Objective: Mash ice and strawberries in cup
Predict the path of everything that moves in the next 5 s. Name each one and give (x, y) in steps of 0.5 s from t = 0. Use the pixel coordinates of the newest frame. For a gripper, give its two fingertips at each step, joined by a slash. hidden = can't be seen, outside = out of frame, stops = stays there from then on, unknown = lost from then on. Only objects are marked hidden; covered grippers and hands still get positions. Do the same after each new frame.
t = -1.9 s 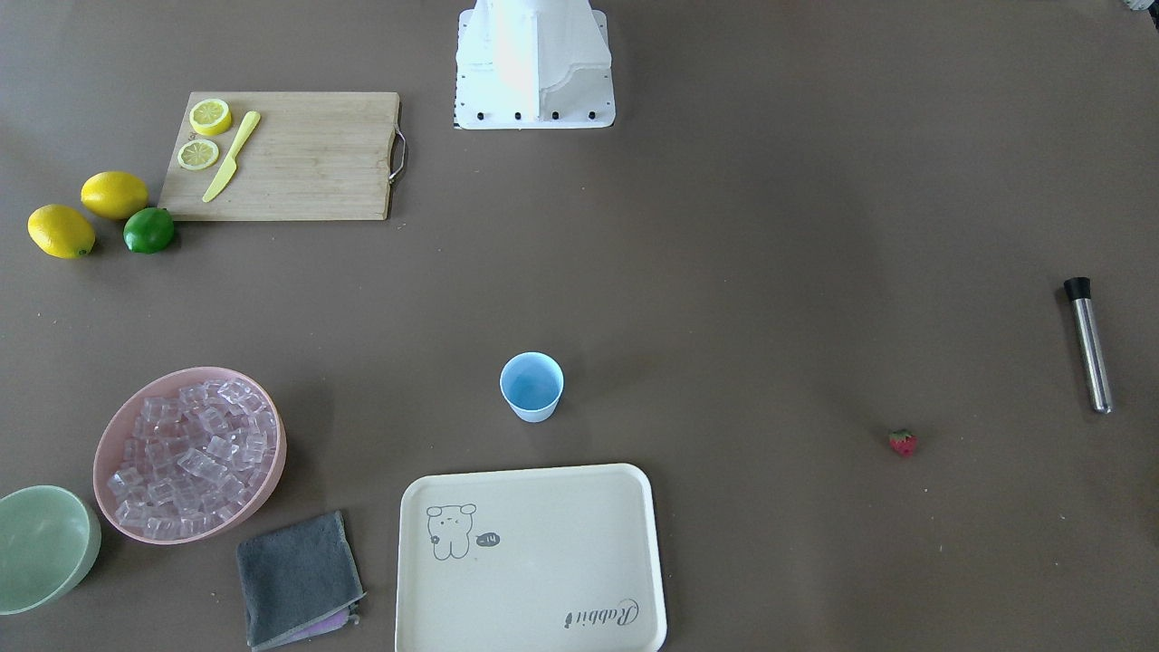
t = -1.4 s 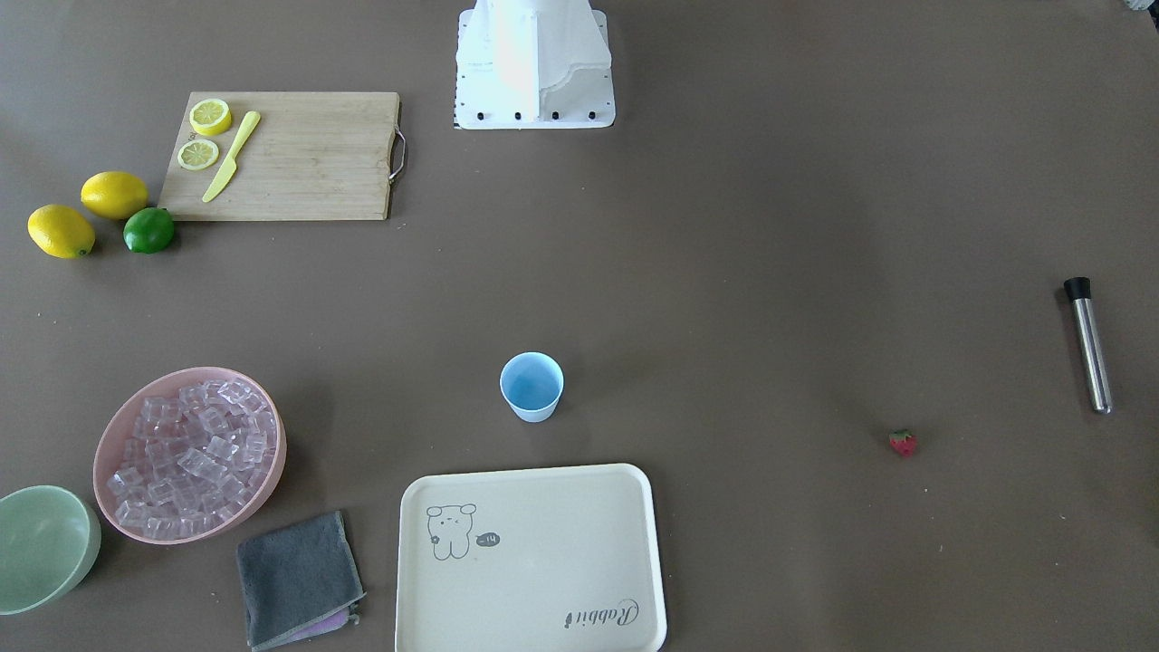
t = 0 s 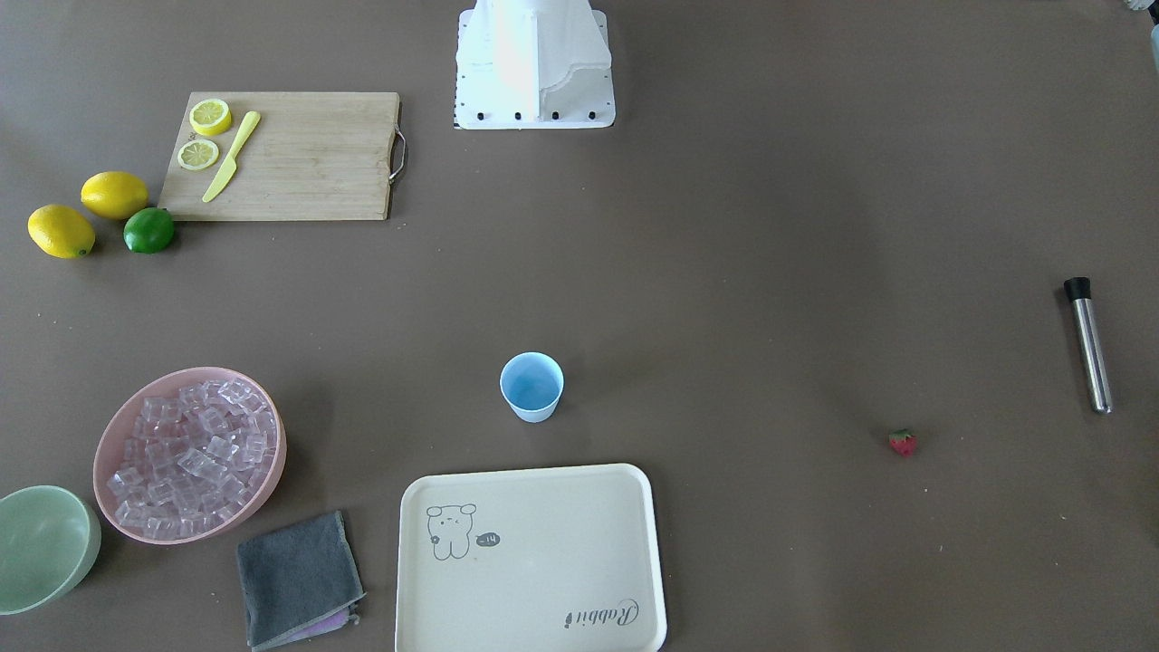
robot's right gripper: outside outside (88, 352)/outside (175, 410)/(84, 427) (221, 446)/(134, 457) (249, 450)/(164, 465) (254, 453)/(169, 472) (246, 456)/(162, 476) (240, 457)/(157, 475) (246, 452)/(165, 470) (252, 448)/(172, 465)

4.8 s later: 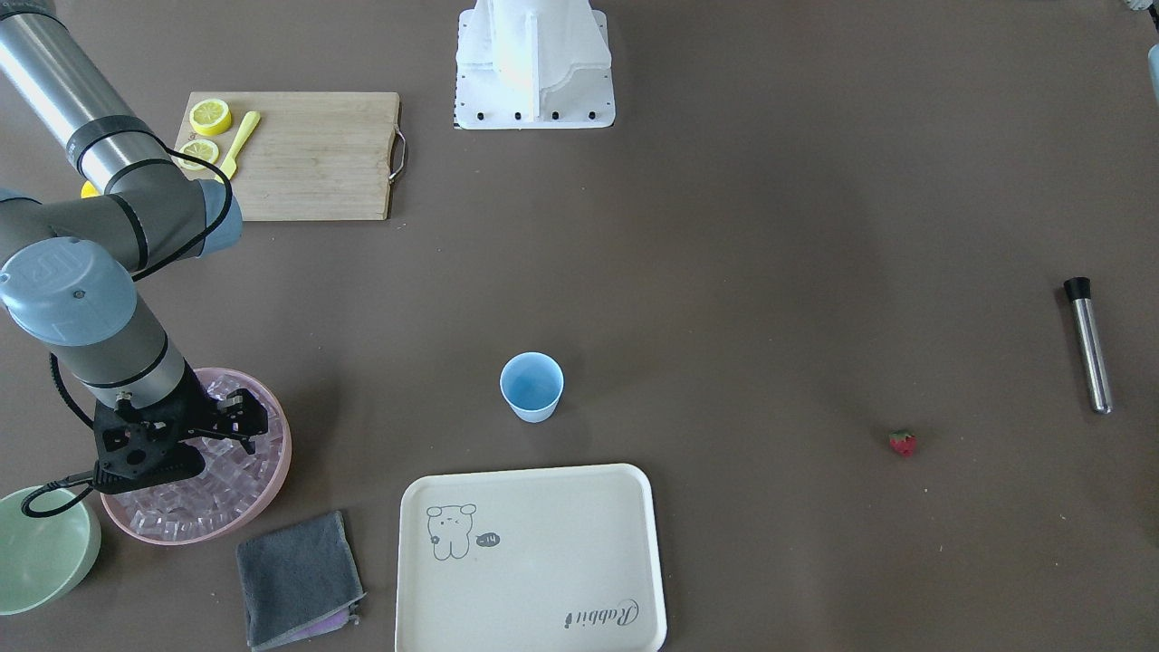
clear ice cube: (208, 465) (210, 465) (213, 465) (230, 464) (248, 462) (269, 458) (381, 417) (493, 376) (519, 373) (530, 376) (531, 396)
robot's right gripper: (251, 449)/(171, 466) (249, 449)/(179, 464) (225, 458)/(198, 464) (210, 465)/(181, 470) (209, 465)/(177, 471) (295, 459)/(263, 465) (418, 431)/(388, 436) (517, 377)/(490, 382) (536, 364)/(511, 370) (544, 375)/(519, 380) (552, 378)/(513, 387)

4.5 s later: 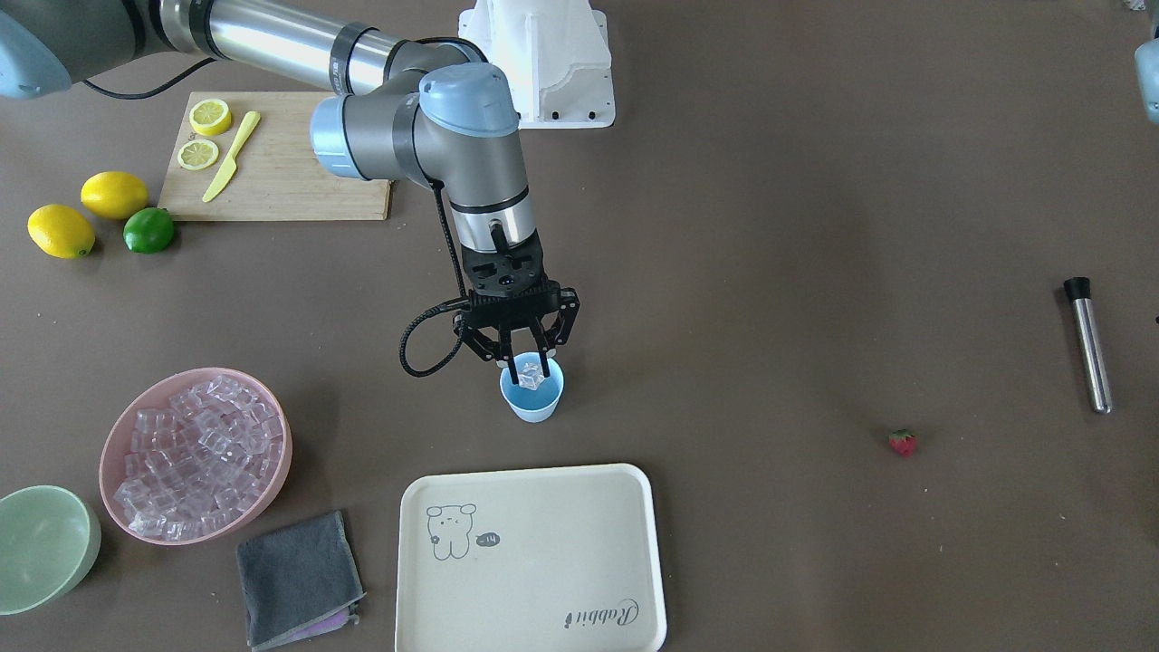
clear ice cube: (531, 377) (531, 398) stops
robot's right gripper: (545, 376)/(519, 381) (555, 376)/(508, 388) (552, 371)/(478, 392) (437, 378)/(357, 397) (284, 393)/(202, 397) (226, 415)/(154, 401) (227, 441)/(161, 420) (237, 441)/(180, 424) (233, 442)/(190, 429) (224, 443)/(204, 436) (210, 446)/(191, 440)

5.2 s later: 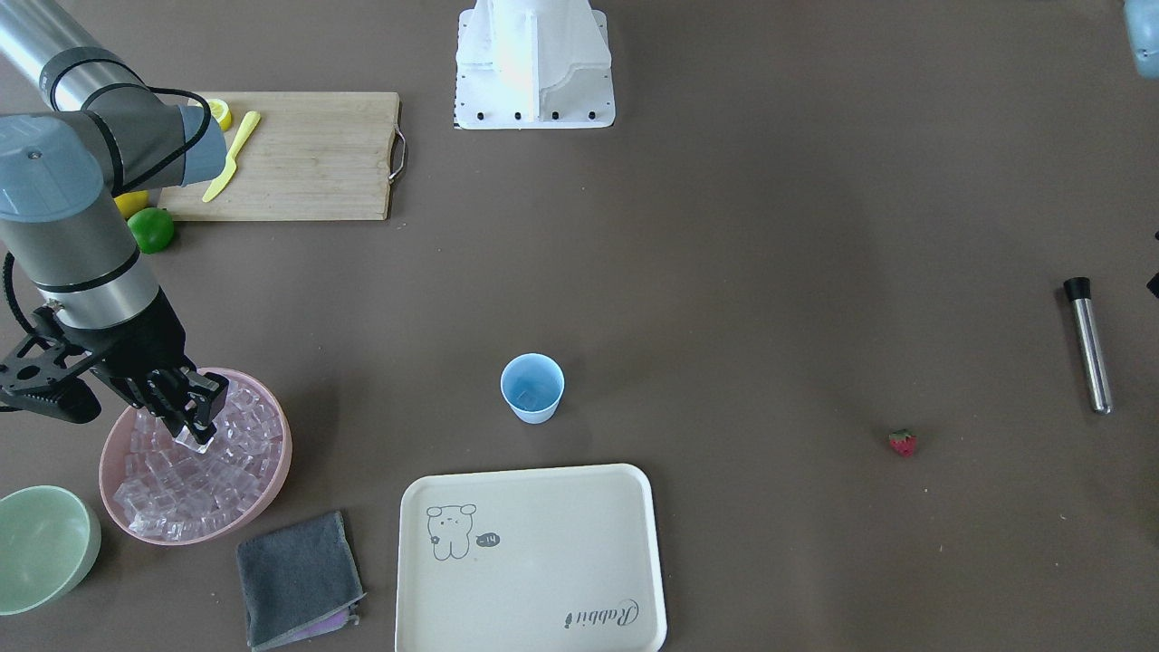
clear ice cube: (194, 436) (306, 416) (416, 396) (479, 391) (532, 386) stops
robot's left gripper: outside outside outside/(1146, 289) outside/(1142, 286) outside/(1142, 287) outside/(1143, 289) outside/(1143, 283) outside/(1137, 277) outside/(1145, 278) outside/(1143, 266) outside/(1135, 268)
robot's right gripper: (209, 440)/(188, 434) (298, 421)/(277, 419) (430, 394)/(407, 394) (513, 379)/(491, 381) (547, 386)/(525, 388) (550, 387)/(529, 388) (562, 377)/(506, 382) (516, 382)/(440, 389) (373, 407)/(294, 407) (236, 433)/(159, 420) (219, 445)/(156, 426)

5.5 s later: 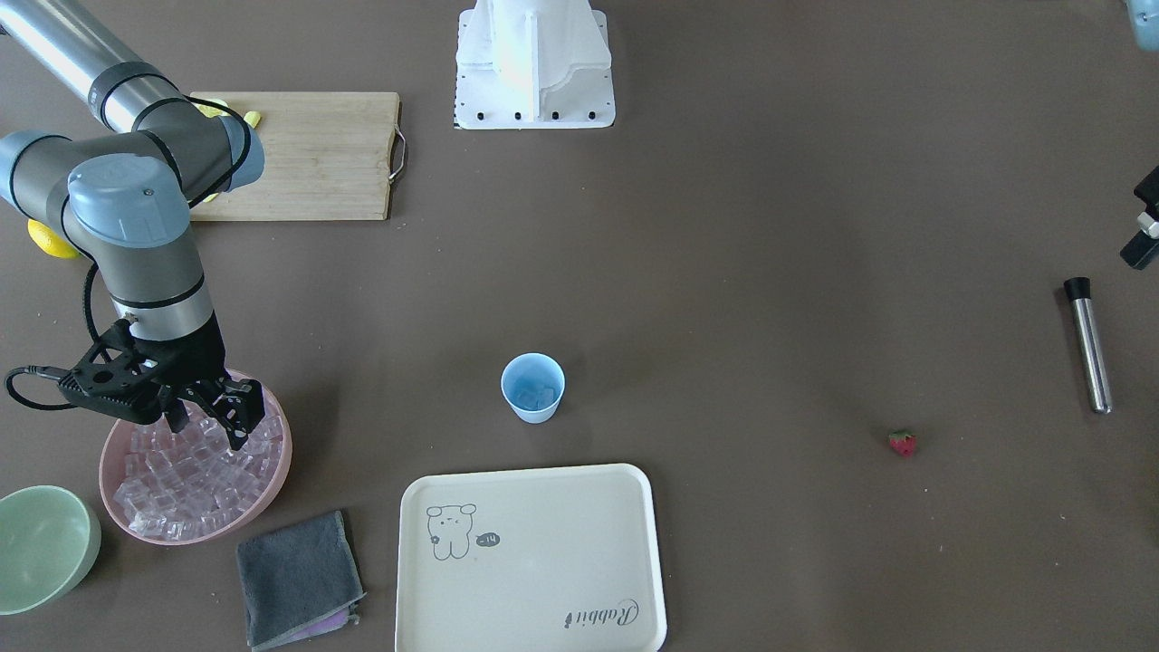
clear ice cube: (215, 444) (215, 449) (214, 454) (211, 459) (205, 464) (199, 469) (201, 469) (199, 471) (196, 473) (195, 473) (203, 462)
robot's right gripper: (240, 445)/(184, 429) (247, 467)/(199, 452) (244, 476)/(197, 461) (225, 473)/(217, 471) (206, 475)/(206, 475) (213, 481)/(189, 472) (231, 484)/(161, 460) (229, 487)/(160, 462) (217, 484)/(184, 473) (211, 480)/(187, 472) (219, 466)/(194, 460)

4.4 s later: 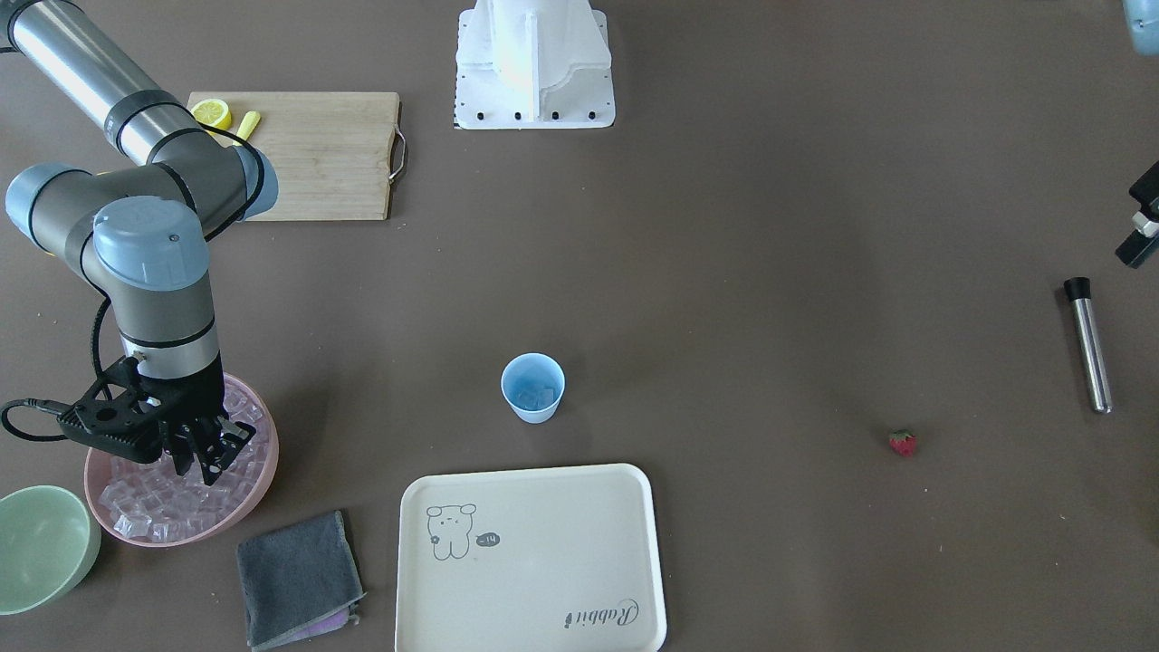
clear ice cube: (194, 475) (202, 464) (261, 442) (350, 413) (440, 385) (500, 374) (521, 373) (522, 369) (522, 368) (525, 376) (529, 384)
robot's left gripper: outside/(1129, 265) outside/(1125, 268) outside/(1099, 267) (1141, 297)/(1048, 267) (1119, 295)/(1028, 264) (1117, 295)/(1027, 264) (1117, 295)/(1027, 263) (1116, 289)/(1027, 255) (1114, 290)/(1026, 257) (1109, 290)/(1021, 256) (1095, 308)/(1010, 278)
robot's right gripper: (212, 480)/(189, 472) (213, 471)/(189, 464) (282, 440)/(256, 436) (411, 393)/(384, 394) (481, 371)/(456, 373) (518, 381)/(493, 383) (539, 368)/(515, 371) (539, 365)/(515, 367) (536, 368)/(512, 370) (545, 367)/(506, 371) (565, 348)/(491, 361)

